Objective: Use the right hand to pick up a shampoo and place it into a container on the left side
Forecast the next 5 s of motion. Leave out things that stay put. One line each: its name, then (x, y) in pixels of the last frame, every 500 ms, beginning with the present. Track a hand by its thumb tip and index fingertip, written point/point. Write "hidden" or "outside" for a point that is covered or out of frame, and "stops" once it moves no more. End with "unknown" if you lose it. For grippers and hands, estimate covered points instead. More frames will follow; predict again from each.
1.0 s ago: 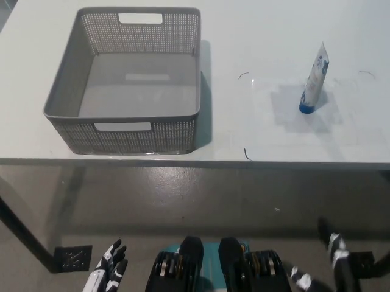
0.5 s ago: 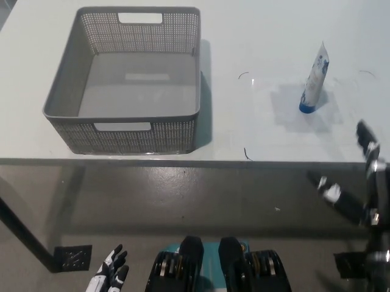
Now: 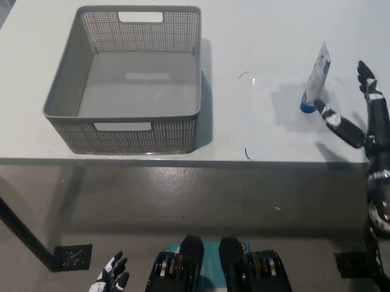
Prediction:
white shampoo tube with blue cap: (315, 81) (315, 81) (315, 81) (315, 81) (316, 81) (324, 97) (318, 64) (287, 27) (208, 8) (173, 43) (177, 68)
left hand: (127, 273)/(121, 252) (127, 273)/(121, 252) (127, 274)/(121, 252) (129, 271)/(124, 251) (132, 268)/(127, 247) (133, 268)/(128, 247) (133, 267)/(128, 246) (135, 268)/(129, 246) (142, 271)/(135, 249) (151, 274)/(143, 250) (155, 268)/(147, 244)
right hand: (316, 102)/(361, 62) (307, 82)/(343, 54) (301, 94)/(336, 70) (294, 98)/(329, 74) (300, 80)/(330, 63) (310, 75)/(306, 66) (304, 43)/(303, 28) (270, 9)/(273, 4) (183, 0)/(186, 0) (156, 14)/(150, 0) (161, 42)/(151, 32)

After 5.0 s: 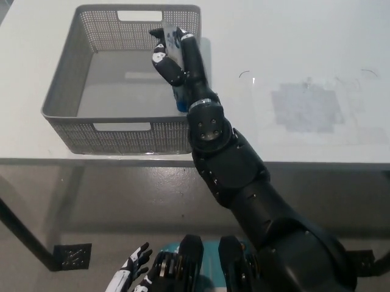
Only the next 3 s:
white shampoo tube with blue cap: (177, 68) (146, 108) (137, 109) stops
left hand: (155, 268)/(147, 244) (160, 266)/(153, 243) (164, 266)/(156, 245) (158, 264)/(155, 245) (144, 260)/(149, 242) (136, 255)/(144, 235) (126, 256)/(135, 237)
right hand: (161, 42)/(151, 32) (166, 28)/(190, 6) (177, 3)/(224, 1) (253, 42)/(310, 27) (332, 192)/(378, 150) (310, 251)/(343, 219) (298, 267)/(325, 237)

